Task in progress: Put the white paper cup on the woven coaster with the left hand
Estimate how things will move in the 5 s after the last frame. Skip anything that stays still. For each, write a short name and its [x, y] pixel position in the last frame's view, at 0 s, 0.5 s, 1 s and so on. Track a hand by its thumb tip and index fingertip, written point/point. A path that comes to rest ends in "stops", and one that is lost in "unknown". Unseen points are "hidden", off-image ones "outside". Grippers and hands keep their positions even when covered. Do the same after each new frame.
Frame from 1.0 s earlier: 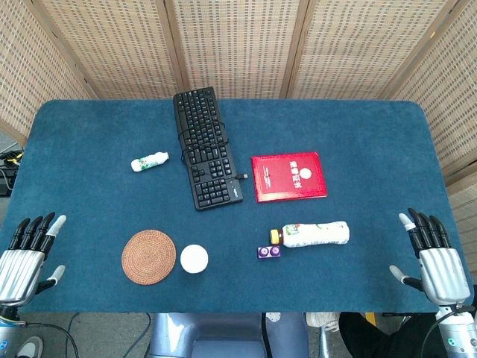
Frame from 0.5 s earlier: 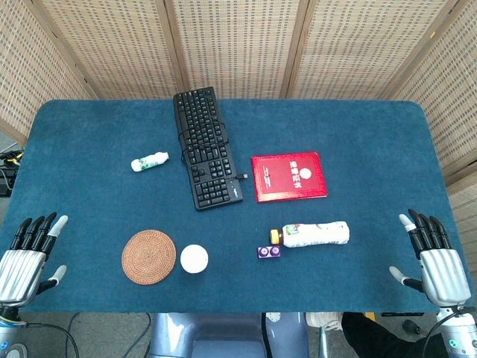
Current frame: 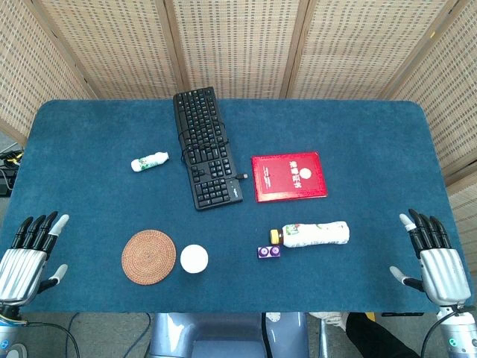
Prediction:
white paper cup: [194, 259] [194, 259] [194, 259] [194, 259] [194, 259] [194, 259] [194, 259] [194, 259] [193, 260] [191, 258] [173, 248]
left robot hand: [65, 266]/[67, 216] [71, 263]/[76, 213] [98, 254]/[116, 211] [137, 260]/[168, 225] [152, 265]/[189, 233] [160, 267]/[200, 237] [168, 273]/[209, 244] [175, 273]/[213, 248] [179, 272]/[206, 252] [180, 266]/[202, 250] [162, 256]/[183, 239]
right robot hand: [392, 268]/[402, 216] [392, 268]/[402, 216] [389, 269]/[397, 216] [390, 268]/[399, 216] [392, 266]/[402, 214] [393, 266]/[404, 213] [395, 265]/[407, 213] [396, 265]/[408, 212] stops

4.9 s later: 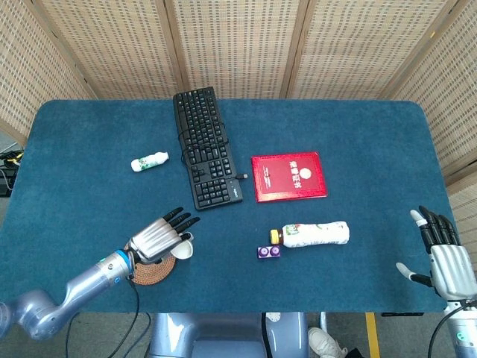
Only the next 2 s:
white paper cup: [180, 247] [142, 251] [135, 257] [139, 251] [141, 248]
left robot hand: [169, 255]/[191, 238] [131, 260]/[151, 242] [124, 266]/[144, 248] [125, 263]/[149, 239] [122, 266]/[150, 234]

